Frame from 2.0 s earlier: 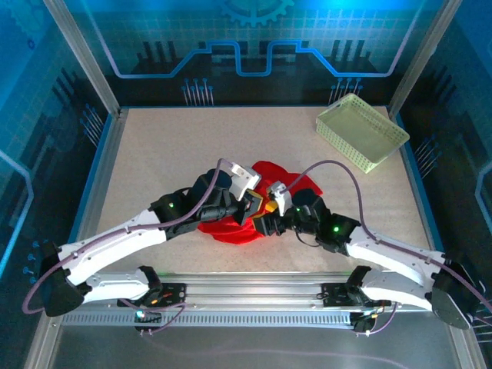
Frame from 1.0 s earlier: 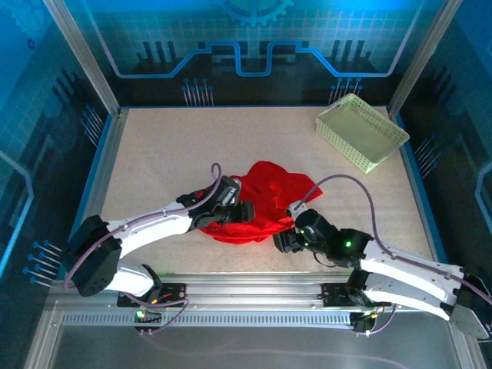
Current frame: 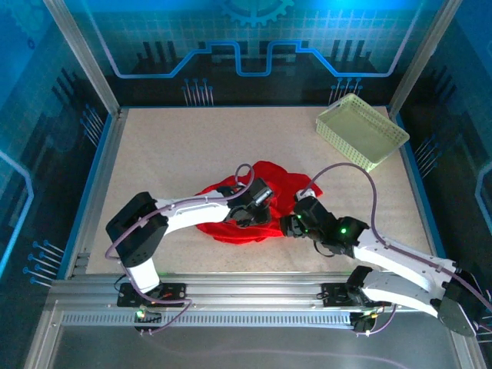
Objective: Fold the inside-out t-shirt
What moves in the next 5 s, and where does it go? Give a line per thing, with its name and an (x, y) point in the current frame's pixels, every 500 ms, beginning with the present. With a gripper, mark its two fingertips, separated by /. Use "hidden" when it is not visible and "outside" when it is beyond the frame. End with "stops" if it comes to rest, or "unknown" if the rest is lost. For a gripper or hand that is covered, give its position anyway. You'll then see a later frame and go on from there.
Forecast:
robot's left gripper: (253, 220)/(265, 218) (253, 226)/(254, 226) (247, 234)/(247, 234) (246, 235)/(249, 235) (235, 231)/(244, 232) (241, 225)/(256, 228) (240, 220)/(248, 221) (247, 222)/(248, 222) (252, 223)/(252, 223) stops
robot's right gripper: (285, 219)/(304, 216) (273, 225)/(291, 219) (254, 232)/(264, 227) (259, 225)/(263, 223) (253, 210)/(254, 209) (247, 211)/(247, 211) (245, 211)/(246, 210) (255, 208)/(261, 205) (260, 235)/(266, 229) (252, 241)/(260, 236) (258, 226)/(266, 223)

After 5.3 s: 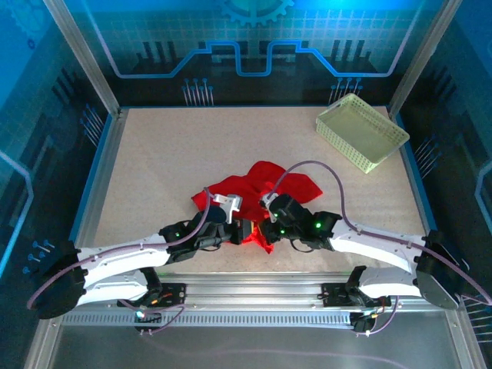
red t-shirt: (254, 202) (255, 203) (256, 203) (257, 204) (259, 205) (260, 205) (244, 183) (231, 180) (231, 199) (247, 216) (251, 219)
robot's left gripper: (251, 223)/(252, 223) (241, 205)/(252, 204) (239, 206)/(253, 206) (192, 200)/(207, 196) (202, 211)/(215, 206) (209, 213)/(216, 209) (198, 145)/(199, 144) (118, 82)/(119, 82) (261, 154)/(262, 155) (271, 191)/(287, 193) (181, 217)/(199, 208)
robot's right gripper: (262, 225)/(262, 225) (273, 220)/(274, 220) (283, 225)/(283, 225) (318, 217)/(319, 217) (321, 218)/(322, 218) (320, 217)/(320, 217) (325, 176)/(325, 176) (323, 129)/(324, 129) (335, 177)/(335, 177) (336, 187)/(353, 194) (269, 196)/(287, 194)

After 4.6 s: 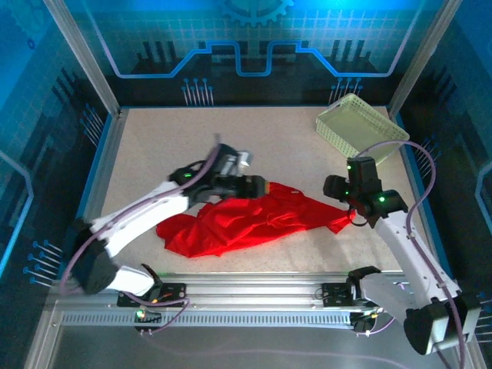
red t-shirt: (251, 219) (251, 219) (251, 220) (250, 217) (248, 209) (254, 217) stops
robot's left gripper: (248, 188)/(265, 188) (183, 222)/(199, 214) (195, 228)/(205, 222) (200, 219)/(201, 219) (189, 172)/(190, 171) (210, 237)/(211, 237) (214, 186)/(229, 183) (246, 185)/(257, 187) (243, 187)/(253, 189) (243, 189)/(250, 191) (245, 191)/(246, 191)
robot's right gripper: (330, 184)/(348, 189) (263, 199)/(280, 198) (251, 205)/(264, 203) (260, 200)/(261, 200) (291, 163)/(291, 163) (316, 236)/(316, 236) (308, 212)/(324, 213) stops

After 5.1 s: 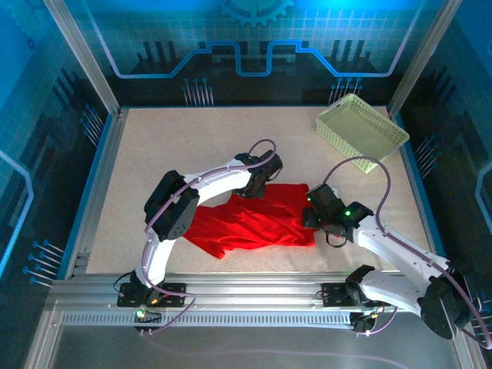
robot's left gripper: (245, 192)/(246, 192) (237, 180)/(237, 180) (220, 171)/(220, 171) (169, 141)/(169, 141) (175, 230)/(176, 229) (162, 212)/(177, 202) (174, 211)/(187, 206) (180, 211)/(187, 209) (180, 213)/(189, 210) (178, 209)/(188, 208) (178, 214)/(188, 213)
robot's right gripper: (309, 217)/(326, 219) (303, 228)/(313, 229) (312, 218)/(312, 218) (326, 165)/(326, 165) (299, 239)/(299, 239) (293, 220)/(311, 218) (297, 214)/(315, 213) stops

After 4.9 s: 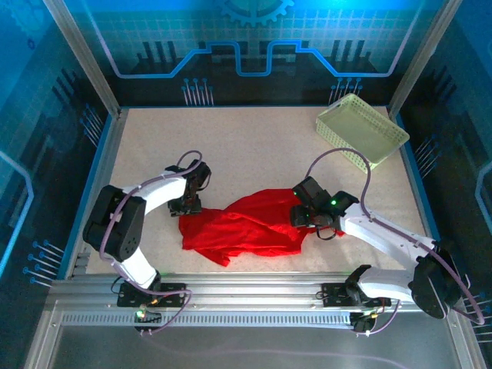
red t-shirt: (250, 226) (250, 226) (250, 226) (249, 226) (249, 226) (249, 226) (250, 224) (254, 216) (259, 202) (262, 207) (262, 208)
robot's left gripper: (178, 213)/(188, 213) (179, 211)/(185, 211) (179, 211)/(183, 211) (180, 210)/(180, 210) (178, 208)/(179, 208) (178, 208)/(179, 208) (177, 207)/(177, 206) (173, 185)/(173, 185) (162, 161)/(163, 161) (158, 198)/(160, 196) (153, 192)/(160, 185)
robot's right gripper: (296, 217)/(314, 216) (297, 217)/(314, 216) (298, 218)/(315, 217) (298, 218)/(315, 217) (288, 224)/(302, 223) (282, 224)/(294, 223) (283, 222)/(289, 221) (303, 201)/(303, 201) (340, 166)/(341, 166) (329, 192)/(329, 192) (330, 190)/(330, 190)

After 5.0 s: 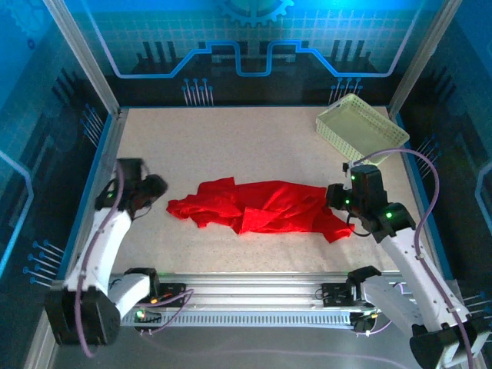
red t-shirt: (262, 208) (262, 208) (262, 208) (264, 202) (278, 185) (278, 187) (257, 218) (243, 220) (241, 220) (239, 207) (232, 210)
robot's left gripper: (155, 191)/(162, 185) (234, 214)/(247, 215) (244, 209)/(252, 211) (229, 190)/(229, 190) (178, 147)/(178, 147) (146, 106)/(147, 106) (134, 182)/(135, 182) (133, 200)/(133, 200) (126, 199)/(127, 199) (110, 208)/(110, 208) (117, 206)/(117, 206)
robot's right gripper: (330, 190)/(330, 190) (329, 188)/(329, 188) (328, 188)/(328, 188) (336, 181)/(337, 181) (353, 143)/(353, 143) (377, 87)/(378, 87) (256, 157)/(271, 153) (284, 188)/(302, 184) (301, 195)/(301, 195) (307, 159)/(321, 159) (276, 185)/(291, 178)

